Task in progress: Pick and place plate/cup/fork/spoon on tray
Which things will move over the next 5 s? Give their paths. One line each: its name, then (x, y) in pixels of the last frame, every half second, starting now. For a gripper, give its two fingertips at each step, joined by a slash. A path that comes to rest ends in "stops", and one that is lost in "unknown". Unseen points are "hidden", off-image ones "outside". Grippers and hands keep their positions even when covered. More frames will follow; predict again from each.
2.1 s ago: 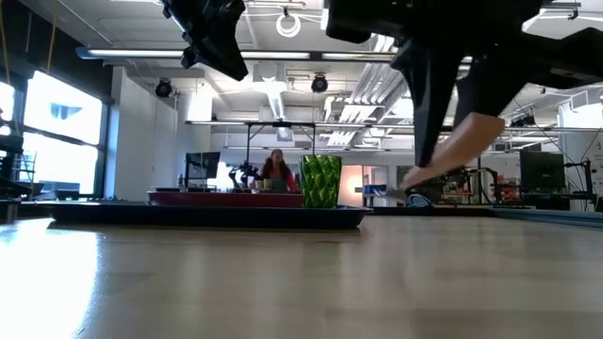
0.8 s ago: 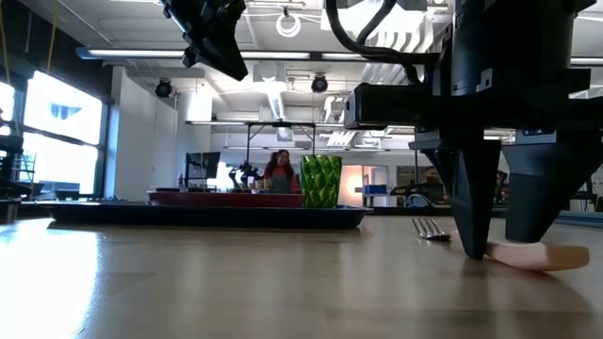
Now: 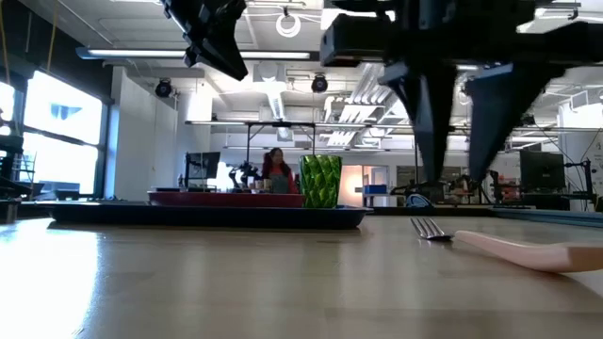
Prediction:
robot's left gripper: (244, 79)/(246, 76) (242, 81)/(244, 79) (227, 96)/(230, 94) (222, 100)/(226, 99) (221, 101)/(225, 100) (219, 102)/(223, 101) (212, 105)/(215, 105) (201, 110)/(204, 110) (195, 112)/(198, 113) stops
robot's right gripper: (439, 175)/(475, 175) (378, 112)/(403, 111) (355, 100)/(371, 98) (366, 99)/(374, 94) (432, 121)/(441, 117) (422, 127)/(434, 128) (401, 127)/(420, 132) (365, 157)/(385, 163) (350, 197)/(371, 201) (348, 217)/(370, 221) (355, 218)/(365, 220)

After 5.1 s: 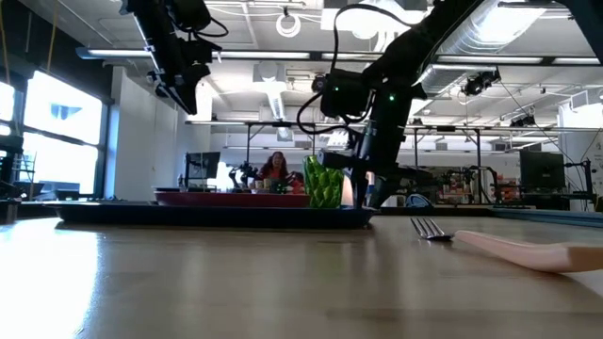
dark blue tray: (213, 216) (228, 216) (244, 216) (272, 216) (295, 217) (310, 217) stops
red plate: (233, 201) (247, 201) (257, 202) (282, 202) (299, 202) (314, 202) stops
green textured cup: (323, 184) (334, 185) (344, 185) (364, 185) (378, 186) (386, 186) stops
robot's right gripper: (357, 219)/(365, 220) (376, 222)/(384, 223) (388, 224)/(396, 224) (411, 223)/(419, 223) (428, 222)/(436, 221) (439, 220)/(446, 218) (438, 220)/(446, 218) (425, 216)/(442, 211) (436, 193)/(452, 186) (412, 142)/(424, 136) (380, 92)/(394, 92)

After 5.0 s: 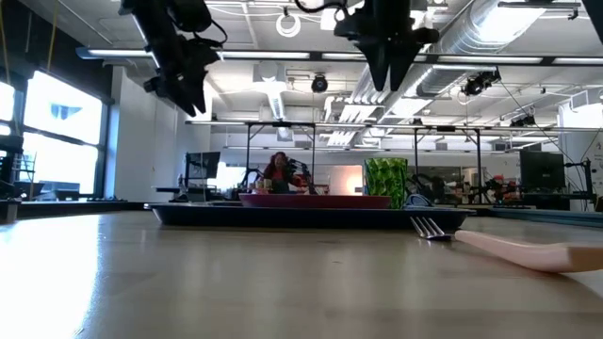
fork with peach handle: (516, 250) (516, 250) (516, 250) (516, 250) (516, 250) (513, 249) (505, 249) (477, 218) (369, 137) (301, 117) (285, 151)
robot's left gripper: (196, 116)/(204, 113) (197, 115)/(202, 112) (198, 114)/(203, 111) (198, 114)/(203, 111) (198, 114)/(203, 111) (198, 114)/(203, 111) (198, 114)/(203, 111) (198, 114)/(203, 112) (185, 118)/(188, 116) (172, 121)/(174, 120) (172, 121)/(174, 120)
robot's right gripper: (380, 92)/(394, 92) (386, 63)/(408, 68) (406, 63)/(443, 66) (420, 119)/(463, 117) (447, 176)/(491, 168) (467, 251)/(515, 242) (478, 264)/(495, 262) (461, 228)/(468, 227) (351, 144)/(358, 145) (259, 82)/(264, 84) (228, 151)/(234, 153)

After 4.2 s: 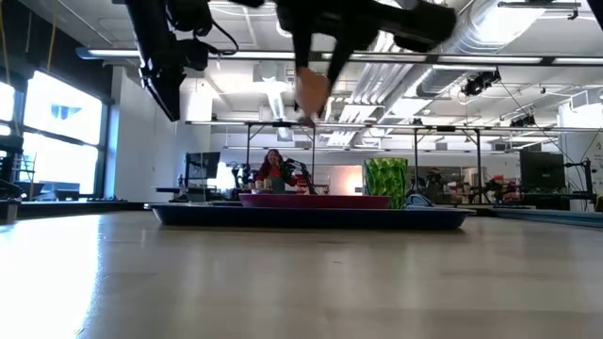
fork with peach handle: (311, 97) (295, 131) (279, 165) (273, 201) (281, 241) (277, 243) (275, 244) (277, 244) (311, 242) (319, 241) (319, 241)
robot's right gripper: (308, 110)/(313, 111) (233, 90)/(238, 92) (237, 177)/(243, 179) (279, 207)/(286, 208) (286, 238)/(293, 238) (281, 242)/(296, 243) (269, 242)/(304, 246) (265, 241)/(309, 245) (285, 173)/(322, 177) (311, 65)/(336, 72) (350, 23)/(365, 28)

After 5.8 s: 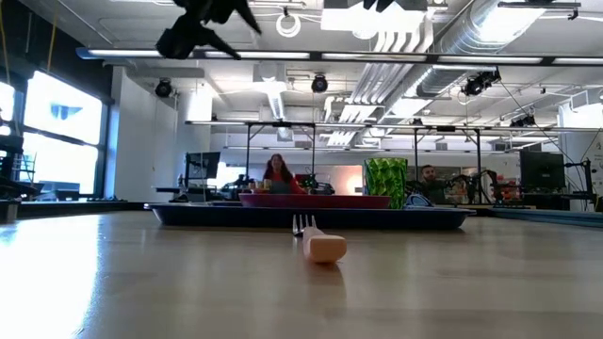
fork with peach handle: (319, 241) (319, 241) (319, 241) (319, 241) (319, 241) (319, 241) (319, 241) (317, 241) (294, 240) (259, 226) (246, 196)
robot's left gripper: (244, 57)/(262, 35) (279, 13)/outside outside outside (315, 56)/(338, 35) (301, 131)/(332, 117) (275, 181)/(311, 171) (291, 224)/(326, 215) (280, 238)/(310, 233) (255, 240)/(275, 239) (260, 234)/(266, 234)
robot's right gripper: (367, 10)/(378, 13) (375, 0)/(385, 2) outside outside stops

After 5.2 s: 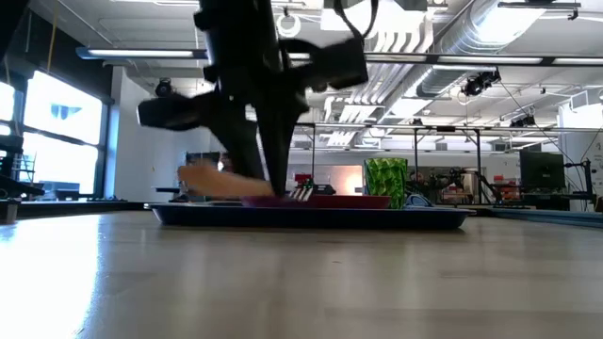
fork with peach handle: (240, 185) (235, 114) (209, 128) (205, 170) (203, 191) (201, 198) (200, 205) stops
robot's left gripper: (269, 196)/(276, 195) (247, 123)/(252, 122) (220, 134)/(224, 135) (210, 184)/(214, 185) (213, 189)/(217, 190) (201, 205)/(205, 205) stops

